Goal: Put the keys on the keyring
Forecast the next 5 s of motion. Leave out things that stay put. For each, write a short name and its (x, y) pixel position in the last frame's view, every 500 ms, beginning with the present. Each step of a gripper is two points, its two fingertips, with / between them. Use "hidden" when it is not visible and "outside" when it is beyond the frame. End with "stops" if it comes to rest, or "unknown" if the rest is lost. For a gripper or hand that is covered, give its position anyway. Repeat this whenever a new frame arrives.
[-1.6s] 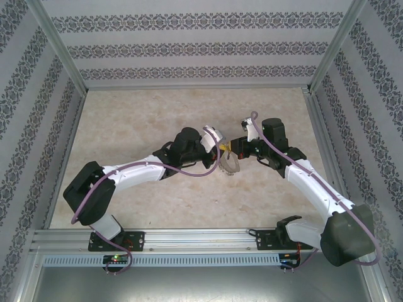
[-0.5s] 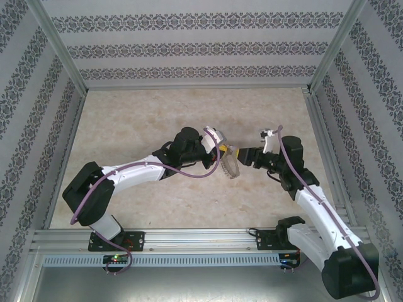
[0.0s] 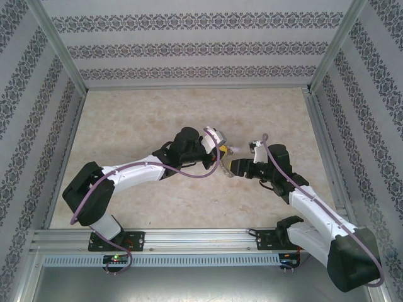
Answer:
large metal keyring: (227, 160) (226, 159) (224, 157) (222, 155) (221, 152) (220, 148) (218, 142) (217, 137) (212, 140) (209, 145) (209, 147)
key with lilac tag: (232, 150) (232, 147) (232, 145) (232, 141) (230, 137) (229, 133) (227, 130) (225, 127) (222, 128) (219, 131) (219, 133)
robot's left gripper: (226, 150)/(226, 150) (227, 151)/(227, 151) (215, 133)/(225, 144) (207, 108)/(225, 124) (218, 118)/(224, 124) (220, 134)/(224, 139) (201, 125)/(210, 131) (192, 113)/(203, 120) (202, 122)/(211, 129) (209, 127)/(215, 135) (211, 129)/(217, 137)
robot's right gripper: (229, 164)/(237, 164) (233, 163)/(233, 163) (233, 162)/(233, 162) (231, 144)/(231, 144) (228, 143)/(228, 143) (228, 145)/(228, 145) (229, 137)/(229, 137) (228, 133)/(228, 133) (222, 136)/(222, 136) (219, 139)/(219, 139) (217, 140)/(218, 140)

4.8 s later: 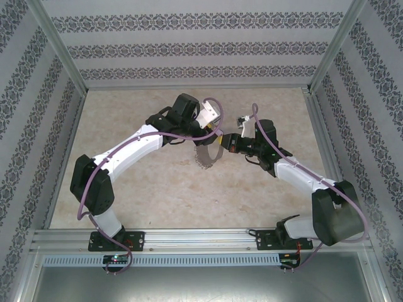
robot's left gripper: (210, 128)/(216, 136) (212, 131)/(217, 138) (215, 131)/(215, 132) (213, 131)/(218, 139) (215, 130)/(218, 135) (219, 130)/(219, 130) (222, 120)/(227, 126) (212, 115)/(223, 126) (206, 116)/(216, 125) (212, 126)/(217, 131) (214, 132)/(220, 137)

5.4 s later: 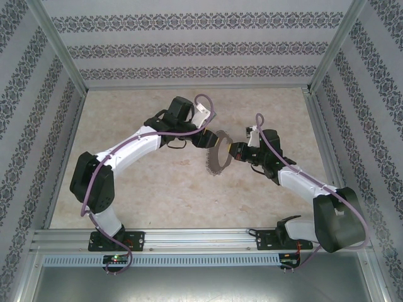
large metal keyring: (220, 152) (210, 156) (199, 159) (194, 161) (193, 163) stops
key with lilac tag: (229, 140) (220, 144) (211, 148) (208, 149) (208, 148) (208, 148) (208, 149) (207, 150) (207, 150) (207, 150) hidden
robot's left gripper: (211, 135)/(218, 141) (209, 132)/(216, 138) (207, 132)/(214, 138) (203, 131)/(212, 138) (193, 117)/(211, 128) (196, 121)/(211, 130) (215, 141)/(220, 145) (216, 148)/(219, 151) (214, 149)/(217, 151) (210, 146)/(215, 151) (210, 146)/(215, 151)
robot's right gripper: (228, 148)/(228, 148) (228, 151)/(229, 151) (211, 154)/(212, 154) (201, 156)/(205, 161) (206, 159)/(213, 167) (223, 148)/(230, 156) (241, 144)/(248, 153) (243, 150)/(251, 158) stops

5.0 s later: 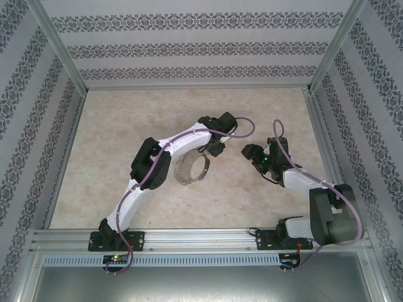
large metal keyring: (192, 164) (192, 164) (192, 164) (192, 164) (192, 167) (196, 165) (204, 163) (209, 161) (211, 159) stops
robot's left gripper: (210, 146)/(215, 151) (210, 147)/(213, 151) (208, 150)/(211, 153) (209, 151)/(210, 151) (209, 149)/(209, 149) (211, 146)/(211, 147) (209, 144)/(209, 145) (212, 146)/(212, 147) stops
robot's right gripper: (244, 151)/(251, 159) (244, 151)/(251, 160) (244, 151)/(251, 159) (243, 151)/(251, 159) (243, 150)/(251, 158) (240, 144)/(248, 151) (228, 145)/(234, 147) (217, 149)/(221, 148) (213, 152)/(217, 151) stops

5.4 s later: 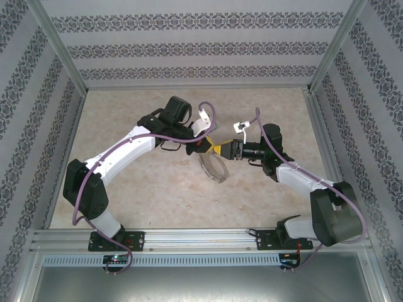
large metal keyring: (213, 162) (211, 160) (211, 163) (211, 166) (213, 166) (216, 165) (219, 164) (221, 163) stops
key with lilac tag: (214, 151) (213, 152) (213, 153) (213, 154) (215, 154) (217, 152) (220, 151) (221, 151) stops
robot's left gripper: (213, 147)/(213, 147) (214, 148)/(214, 148) (214, 150)/(214, 150) (214, 150)/(214, 150) (213, 148)/(213, 148) (212, 144)/(214, 150) (208, 146)/(211, 153) (206, 149)/(211, 155) (210, 147)/(215, 154) (216, 152)/(221, 159) (217, 150)/(221, 156)
robot's right gripper: (215, 148)/(217, 146) (215, 149)/(217, 148) (214, 152)/(216, 150) (213, 157)/(215, 155) (216, 154)/(216, 154) (218, 153)/(219, 153) (221, 152)/(221, 152) stops

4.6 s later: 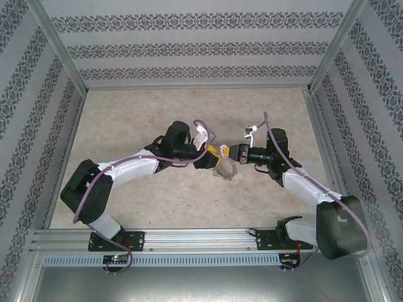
large metal keyring: (224, 162) (224, 164) (223, 164) (223, 161) (224, 157) (228, 154) (232, 152) (227, 147) (225, 143) (219, 145) (219, 145)
key with lilac tag: (223, 151) (224, 150) (224, 150) (226, 148) (228, 146) (230, 145) (231, 143) (231, 133) (225, 130) (222, 131) (221, 131)
robot's left gripper: (216, 153)/(221, 160) (217, 151)/(221, 156) (218, 150)/(222, 155) (221, 149)/(221, 150) (221, 147)/(221, 148) (220, 146)/(221, 149) (218, 145)/(222, 152) (218, 140)/(223, 149) (218, 132)/(222, 141) (218, 133)/(220, 139) (217, 131)/(219, 135)
robot's right gripper: (224, 151)/(224, 151) (224, 151)/(224, 151) (224, 151)/(224, 151) (225, 150)/(225, 150) (232, 146)/(232, 146) (234, 148)/(234, 148) (233, 144)/(233, 144) (232, 132)/(232, 132) (226, 131)/(226, 131) (222, 132)/(222, 132) (220, 133)/(220, 133)

